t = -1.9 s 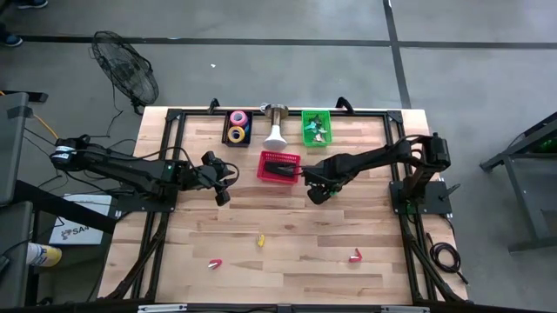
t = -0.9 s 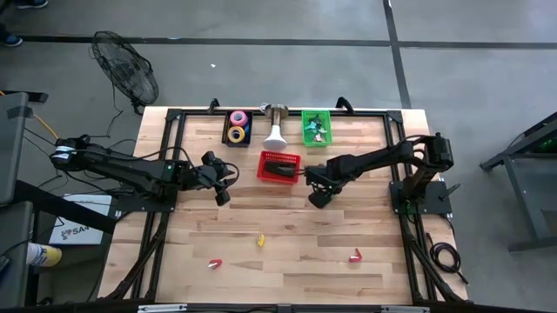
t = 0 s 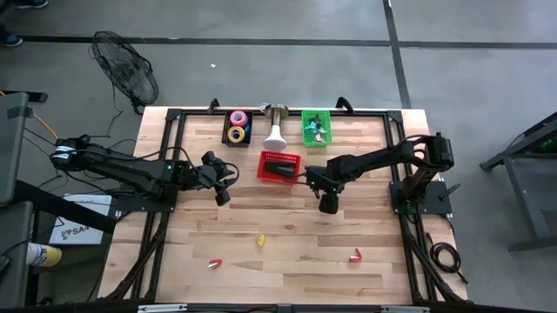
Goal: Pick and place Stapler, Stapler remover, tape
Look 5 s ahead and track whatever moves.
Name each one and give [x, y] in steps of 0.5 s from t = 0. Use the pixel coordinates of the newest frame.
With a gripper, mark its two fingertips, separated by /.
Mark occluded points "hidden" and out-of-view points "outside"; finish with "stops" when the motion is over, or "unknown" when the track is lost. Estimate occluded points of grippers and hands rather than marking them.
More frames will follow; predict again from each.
robot's right gripper: [331, 200]/[332, 189] [331, 198]/[331, 193] [327, 198]/[329, 192] [325, 200]/[327, 191] [330, 201]/[332, 189] [335, 203]/[336, 191] [336, 203]/[336, 192] [332, 200]/[332, 192] [330, 199]/[330, 196] [311, 197]/[312, 195] [286, 183]/[287, 180]

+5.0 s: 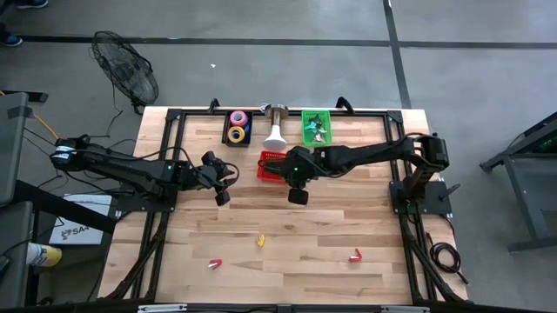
robot's right gripper: [286, 183]/[287, 180] [285, 178]/[285, 175] [286, 181]/[286, 176] [290, 184]/[291, 175] [308, 180]/[311, 171] [335, 212]/[339, 203] [351, 243]/[358, 230] [361, 259]/[370, 245] [357, 270]/[366, 254] [356, 263]/[365, 247] [360, 260]/[369, 244]

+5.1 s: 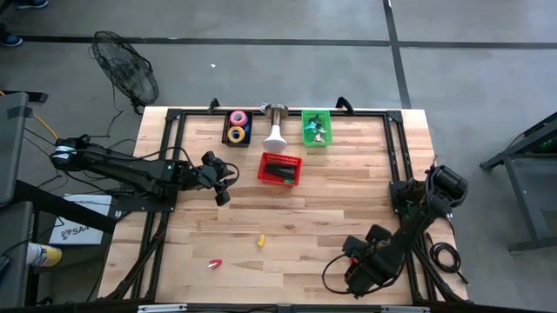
robot's right gripper: [361, 260]/[370, 243] [362, 258]/[373, 243] [359, 263]/[367, 248] [358, 266]/[364, 250] [356, 266]/[362, 249] [354, 263]/[359, 247] [353, 264]/[359, 248] [351, 263]/[355, 251] [352, 263]/[355, 253] [355, 264]/[357, 258] [356, 261]/[357, 257]

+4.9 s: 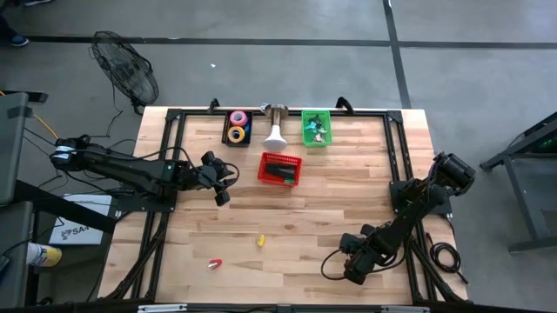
robot's right gripper: [356, 261]/[357, 257] [353, 259]/[354, 256] [326, 236]/[327, 233] [296, 200]/[297, 197] [283, 176]/[284, 172] [275, 175]/[276, 172] [275, 178]/[276, 174] [274, 180]/[276, 170] [287, 174]/[290, 164] [314, 187]/[317, 178] [330, 185]/[331, 176]

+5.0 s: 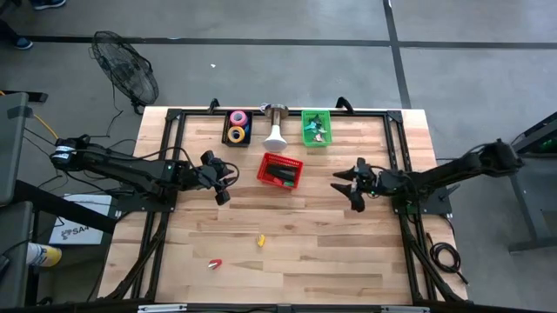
robot's left gripper: [234, 172]/[236, 177] [234, 172]/[236, 177] [234, 172]/[236, 177] [228, 174]/[230, 179] [229, 175]/[231, 179] [227, 180]/[226, 185] [222, 175]/[226, 176] [214, 181]/[222, 181] [215, 186]/[225, 186] [217, 187]/[227, 185] [216, 192]/[225, 188]
robot's right gripper: [330, 185]/[331, 176] [338, 183]/[340, 174] stops

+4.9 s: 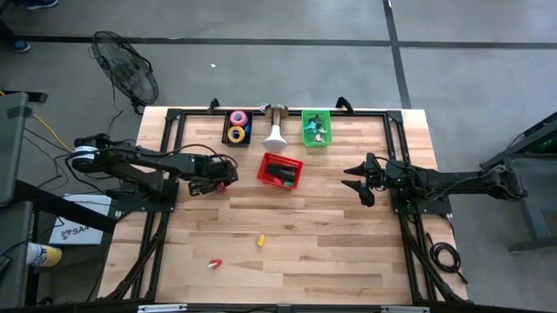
red staple remover: [221, 187] hidden hidden hidden hidden hidden hidden hidden hidden [266, 177] [266, 177]
robot's left gripper: [216, 191]/[226, 188] [218, 191]/[224, 189] [223, 193]/[225, 193] [257, 168]/[259, 169] [273, 167]/[274, 168] [267, 171]/[269, 172] [263, 173]/[271, 176] [253, 174]/[261, 178] [234, 214]/[241, 221] [216, 251]/[222, 259] [210, 260]/[217, 268]

